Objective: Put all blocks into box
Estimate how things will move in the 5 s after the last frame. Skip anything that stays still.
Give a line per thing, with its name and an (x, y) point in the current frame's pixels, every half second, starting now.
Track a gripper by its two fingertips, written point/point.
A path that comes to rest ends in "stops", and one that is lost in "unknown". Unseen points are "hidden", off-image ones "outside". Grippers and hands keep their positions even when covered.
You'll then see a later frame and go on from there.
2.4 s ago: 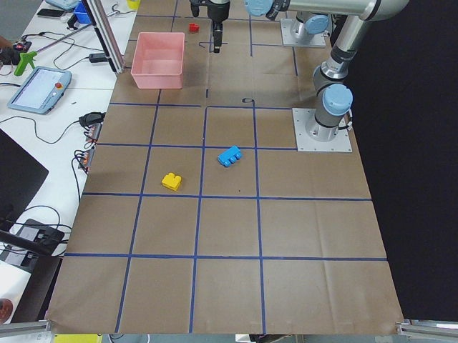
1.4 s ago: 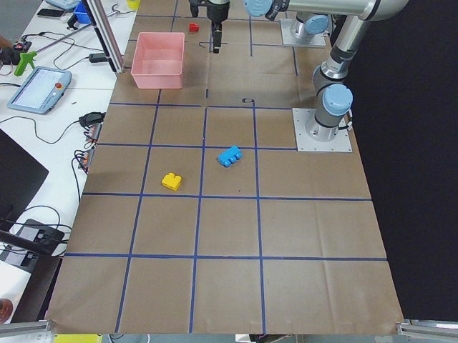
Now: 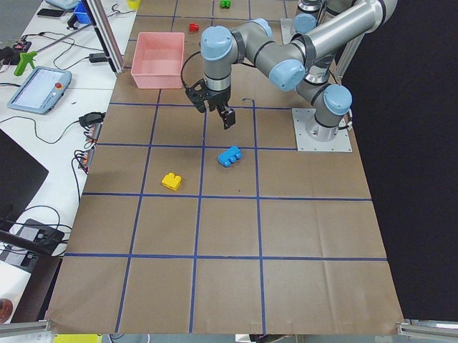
blue block: (230, 156) (230, 156) (230, 156) (230, 156) (230, 156) (228, 154) (218, 148) (208, 141) (197, 130) (175, 88) (166, 71)
robot's left gripper: (227, 128)/(213, 112) (232, 143)/(218, 128) (232, 155)/(219, 141) (230, 163)/(217, 149) (232, 164)/(219, 152) (233, 166)/(221, 153) (230, 165)/(222, 156) (221, 162)/(213, 153) (197, 141)/(190, 130) (169, 95)/(167, 84) (156, 67)/(158, 59)
robot's right gripper: outside outside outside outside outside (218, 4)/outside (223, 6)/outside (225, 5)/outside (226, 6)/outside (226, 7)/outside (229, 4)/outside

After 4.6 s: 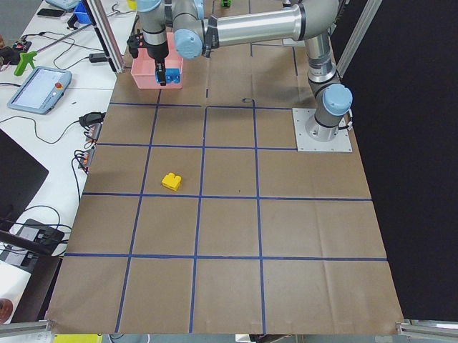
blue block: (168, 76) (165, 70) (162, 64) (163, 62) (165, 67) (168, 72) (169, 75) hidden hidden (169, 75) (169, 75)
green block: (225, 2) hidden hidden hidden hidden hidden hidden (162, 30) (162, 49) (162, 60) (162, 60)
robot's left gripper: (164, 84)/(163, 74) (156, 64)/(158, 56) (156, 68)/(159, 60) (159, 67)/(161, 59) (154, 61)/(158, 49) (146, 62)/(148, 48) (143, 102)/(148, 87) (150, 155)/(161, 137) (162, 175)/(177, 158) (167, 180)/(180, 165) (166, 186)/(178, 170)
robot's right gripper: (227, 7)/(226, 0) (229, 0)/outside outside outside outside outside (171, 9)/(171, 4) (161, 40)/(161, 35) (162, 44)/(162, 36) (162, 20)/(162, 11) outside

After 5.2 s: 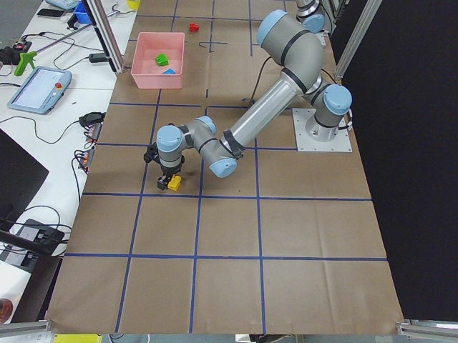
yellow block: (172, 182) (172, 182) (172, 182) (162, 149) (152, 114) (145, 82) (157, 63) (161, 59) (155, 72) (153, 75) (152, 77)
red block: (194, 27) (194, 27) (194, 27) hidden hidden hidden hidden hidden (191, 1) hidden hidden
robot's left gripper: (166, 187)/(178, 171) (167, 188)/(179, 172) (168, 186)/(176, 176) (152, 180)/(161, 170) (139, 135)/(145, 124) (146, 83)/(147, 73) (162, 56)/(160, 48) (163, 60)/(160, 52) (154, 62)/(152, 51) (155, 57)/(153, 44) (171, 63)/(172, 50)
robot's right gripper: outside (180, 13)/(179, 4) (185, 24)/(184, 16) (190, 32)/(190, 23) (193, 34)/(193, 26) (195, 34)/(194, 28) (194, 30)/(194, 26) (192, 20)/(191, 17) (190, 6)/(189, 3) outside (177, 7)/(178, 4)

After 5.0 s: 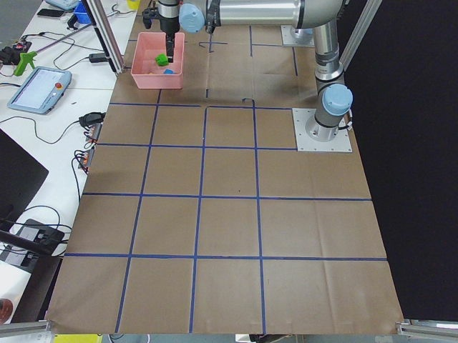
red block: hidden (165, 26) (163, 29) (161, 32) (164, 38) (171, 46) (175, 50) stops
robot's left gripper: (171, 63)/(171, 50) (196, 62)/(200, 48) (210, 57)/(214, 43) stops
robot's right gripper: (178, 7)/(178, 3) (164, 29)/(165, 25) (160, 44)/(161, 38) (158, 43)/(160, 34) (158, 43)/(160, 33) (158, 35)/(160, 26) (167, 3)/outside outside outside outside outside

